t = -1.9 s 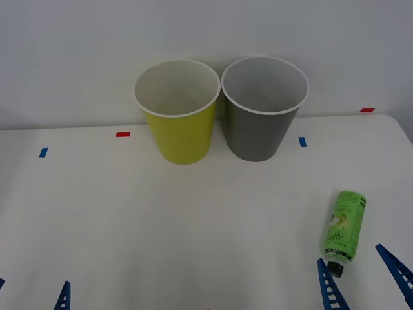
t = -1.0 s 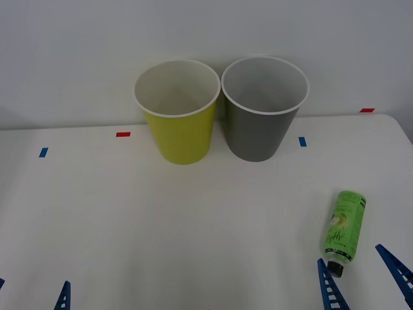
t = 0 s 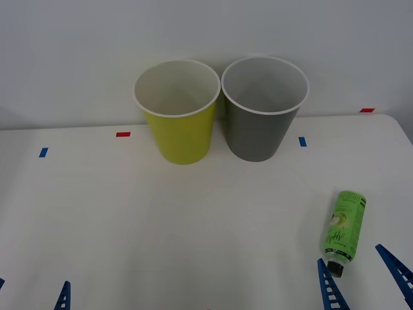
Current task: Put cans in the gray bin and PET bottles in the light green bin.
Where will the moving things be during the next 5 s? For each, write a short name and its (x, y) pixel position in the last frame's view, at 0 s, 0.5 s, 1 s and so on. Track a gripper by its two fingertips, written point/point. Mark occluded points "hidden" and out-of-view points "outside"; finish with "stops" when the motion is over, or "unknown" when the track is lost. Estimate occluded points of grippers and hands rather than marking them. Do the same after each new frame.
robot's right gripper: (324, 263)/(377, 250) (324, 263)/(377, 250) (322, 267)/(374, 257) (333, 258)/(386, 251) (339, 234)/(390, 237) (349, 215)/(396, 228) (352, 201)/(395, 222) (349, 208)/(392, 230) (340, 204)/(384, 220) stops

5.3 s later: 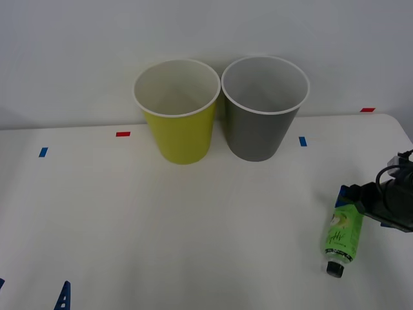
green-labeled PET bottle: (345, 231) (345, 231) (345, 231) (345, 231) (345, 231) (345, 231) (346, 229) (348, 222) (352, 205) (349, 177) (338, 144)
robot's right gripper: (338, 205)/(380, 223) (336, 204)/(377, 223) (330, 206)/(371, 224) (326, 206)/(366, 224) (327, 206)/(367, 224) (332, 209)/(356, 219) (344, 212)/(348, 214) (341, 202)/(345, 203) (338, 182)/(343, 183) (345, 161)/(350, 160) (326, 123)/(332, 121)

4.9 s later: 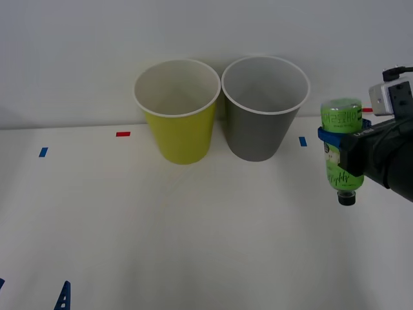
green-labeled PET bottle: (343, 148) (306, 122) (259, 71) (215, 39) (181, 19) (172, 17) (163, 16) (164, 46) (170, 88) (172, 111) (172, 118)
robot's right gripper: (329, 128)/(334, 126) (292, 104)/(297, 102) (243, 50)/(249, 47) (196, 12)/(203, 9) outside outside outside outside outside (121, 5)/outside outside

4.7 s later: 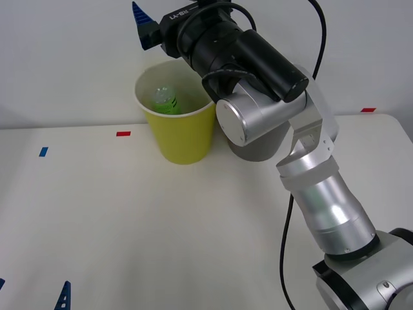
green-labeled PET bottle: (172, 116) (172, 119) (173, 123) (174, 125) (174, 125) (170, 123) (169, 120) (168, 120) (169, 121) stops
robot's right gripper: (132, 2)/outside outside (252, 18)/(309, 6) (286, 62)/(345, 50) (305, 112)/(362, 96) (317, 137)/(375, 121) (329, 174)/(384, 164) (341, 211)/(396, 206) (346, 237)/(401, 233) (343, 247)/(399, 242) (343, 247)/(399, 242)

